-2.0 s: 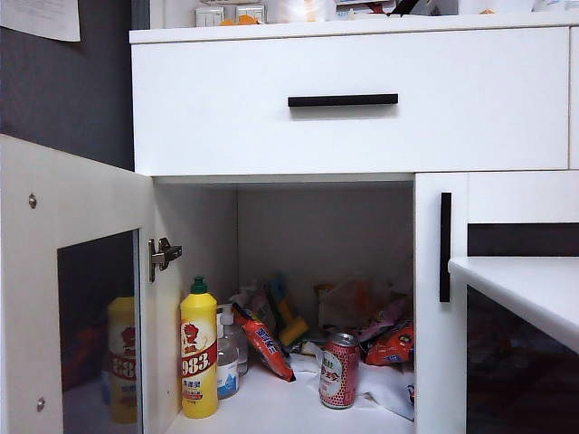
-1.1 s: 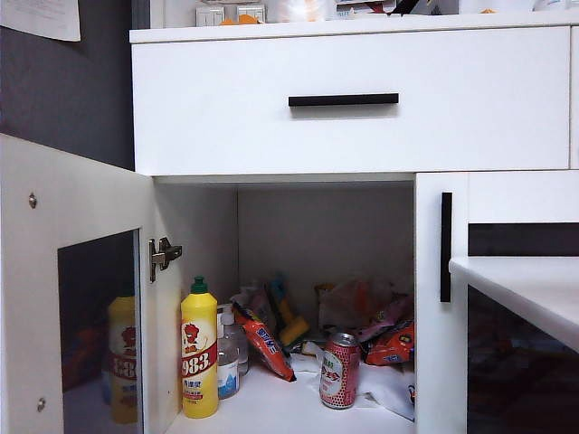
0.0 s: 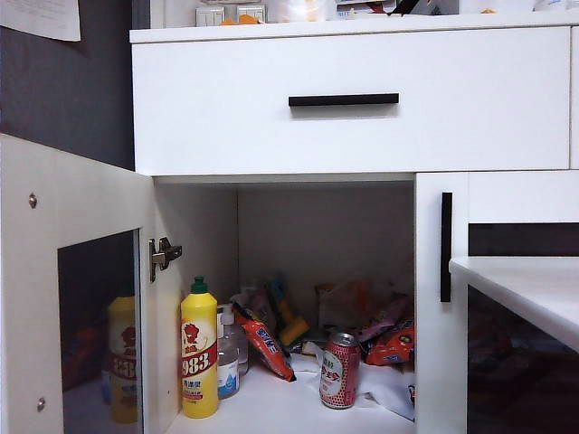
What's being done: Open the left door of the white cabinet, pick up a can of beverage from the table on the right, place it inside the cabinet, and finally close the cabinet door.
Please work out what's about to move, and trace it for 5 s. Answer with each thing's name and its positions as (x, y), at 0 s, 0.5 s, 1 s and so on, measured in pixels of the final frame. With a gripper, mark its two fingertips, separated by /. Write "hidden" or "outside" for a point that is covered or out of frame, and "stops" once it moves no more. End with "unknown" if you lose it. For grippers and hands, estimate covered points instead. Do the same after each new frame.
white cabinet door with glass panel: (78, 304) (78, 304) (78, 304) (78, 304) (68, 305) (61, 306) (86, 306) (175, 309) (248, 310) (273, 308) (279, 307)
robot's left gripper: outside outside (23, 130)/(25, 130) (49, 147)/(51, 146) (87, 157)/(90, 156) outside (57, 172)/(60, 171) (159, 176)/(161, 175) (226, 191)/(228, 190) (282, 212)/(284, 212) (317, 197)/(318, 197)

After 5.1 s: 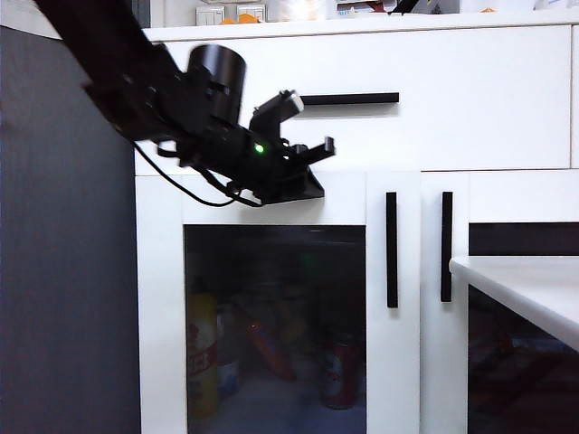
robot's left gripper: (320, 194)/(322, 193) (319, 201)/(320, 201) (291, 122)/(293, 121) outside outside (24, 75)/(26, 73) (34, 162)/(36, 160) (11, 126)/(13, 125) outside outside outside
robot's right gripper: outside outside outside outside outside outside (532, 87)/(533, 89) (542, 84)/(544, 86) outside outside outside

